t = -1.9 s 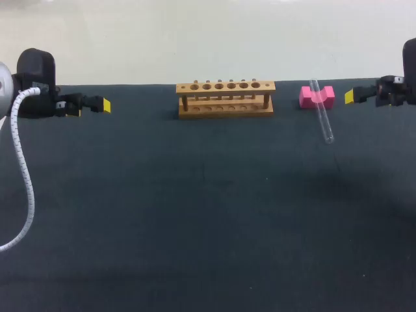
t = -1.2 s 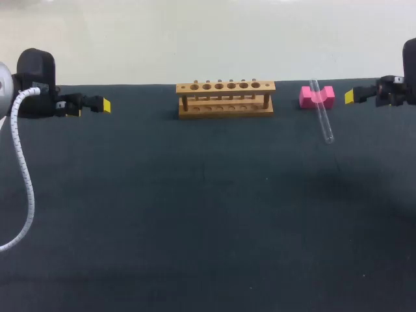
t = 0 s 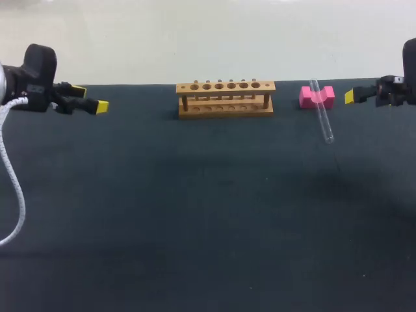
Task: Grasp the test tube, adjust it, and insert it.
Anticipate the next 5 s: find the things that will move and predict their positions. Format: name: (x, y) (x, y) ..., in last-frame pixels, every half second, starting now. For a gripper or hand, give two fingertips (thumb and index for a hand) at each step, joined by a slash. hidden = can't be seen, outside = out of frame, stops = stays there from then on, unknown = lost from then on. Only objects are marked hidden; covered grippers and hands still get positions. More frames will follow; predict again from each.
robot's left gripper: (82, 95)/(103, 108) (101, 87)/(111, 107) (122, 83)/(127, 104) (138, 85)/(141, 105) stops
robot's right gripper: (348, 101)/(377, 104) (348, 101)/(377, 104) (348, 101)/(377, 104) (348, 101)/(377, 104) (348, 101)/(377, 104) (348, 101)/(377, 104) (338, 98)/(371, 98) (325, 104)/(361, 104) (321, 100)/(358, 108) (312, 103)/(349, 99) (314, 110)/(351, 99)

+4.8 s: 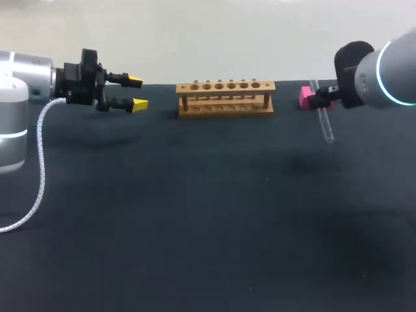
robot's right gripper: (314, 105)/(351, 98) (313, 112)/(350, 102) (316, 111)/(352, 107) (314, 110)/(349, 106) (313, 110)/(349, 106) (306, 114)/(340, 111) (306, 112)/(340, 109) (305, 111)/(338, 109) (304, 113)/(337, 111) (312, 114)/(328, 113) (317, 114)/(324, 114)

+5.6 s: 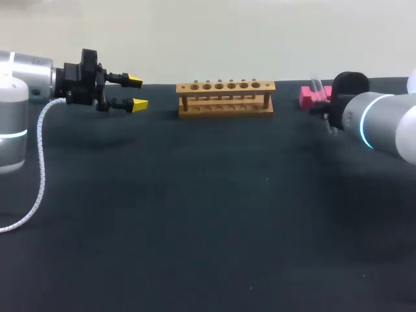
clear glass test tube: (324, 107) (306, 103) (289, 99) (272, 96) (261, 97) (254, 99) (251, 100) (250, 101) stops
robot's right gripper: (319, 107)/(326, 107) (309, 99)/(317, 99) (282, 99)/(290, 99) (268, 101)/(276, 101) (258, 100)/(266, 100) (249, 100)/(257, 101) (246, 104)/(254, 105) (245, 107)/(253, 108) (244, 108)/(251, 108) (244, 111)/(251, 111) (244, 112)/(251, 112)

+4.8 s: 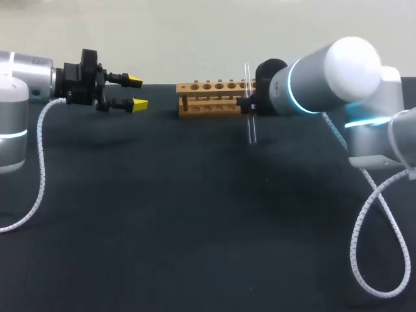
clear glass test tube: (250, 104) (250, 104) (253, 98) (258, 95) (263, 94) (271, 95) (275, 97) stops
robot's right gripper: (244, 112)/(251, 112) (244, 112)/(251, 112) (248, 103)/(256, 103) (253, 104)/(261, 104) (257, 100)/(266, 101) (266, 100)/(275, 100) (269, 101)/(278, 101) stops

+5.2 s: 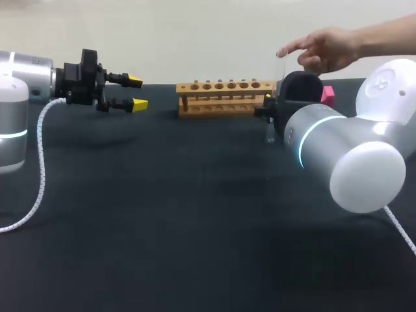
clear glass test tube: (276, 97) (276, 96) (276, 96) (275, 97) (275, 97) (270, 97) (258, 98) (249, 99) (248, 99) stops
human hand: (300, 61)/(278, 55) (298, 65)/(275, 57) (297, 69)/(273, 58) (296, 72)/(269, 63) (295, 69)/(272, 56) outside outside outside outside outside outside
robot's right gripper: (269, 101)/(278, 101) (269, 101)/(278, 101) (269, 101)/(278, 101) (269, 101)/(278, 102) (269, 101)/(278, 101) (268, 100)/(276, 101) (250, 101)/(258, 101) (246, 102)/(254, 102) (246, 104)/(254, 103) (245, 106)/(253, 105) (244, 109)/(252, 109)

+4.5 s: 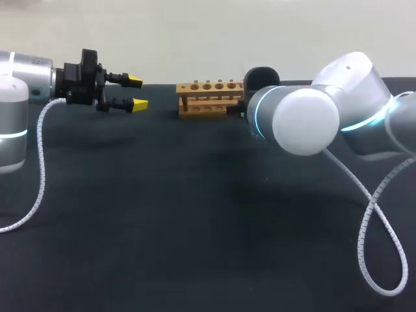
clear glass test tube: (248, 101) (247, 103) (247, 104) (248, 105) (248, 105) (251, 97) (257, 91) (265, 87) (275, 86) stops
robot's right gripper: (245, 106)/(253, 105) (244, 109)/(252, 109) (242, 112)/(250, 112) (242, 113)/(250, 113) (243, 113)/(251, 114) (245, 106)/(253, 106) (250, 95)/(258, 96) (258, 91)/(267, 93) (267, 92)/(276, 94) stops

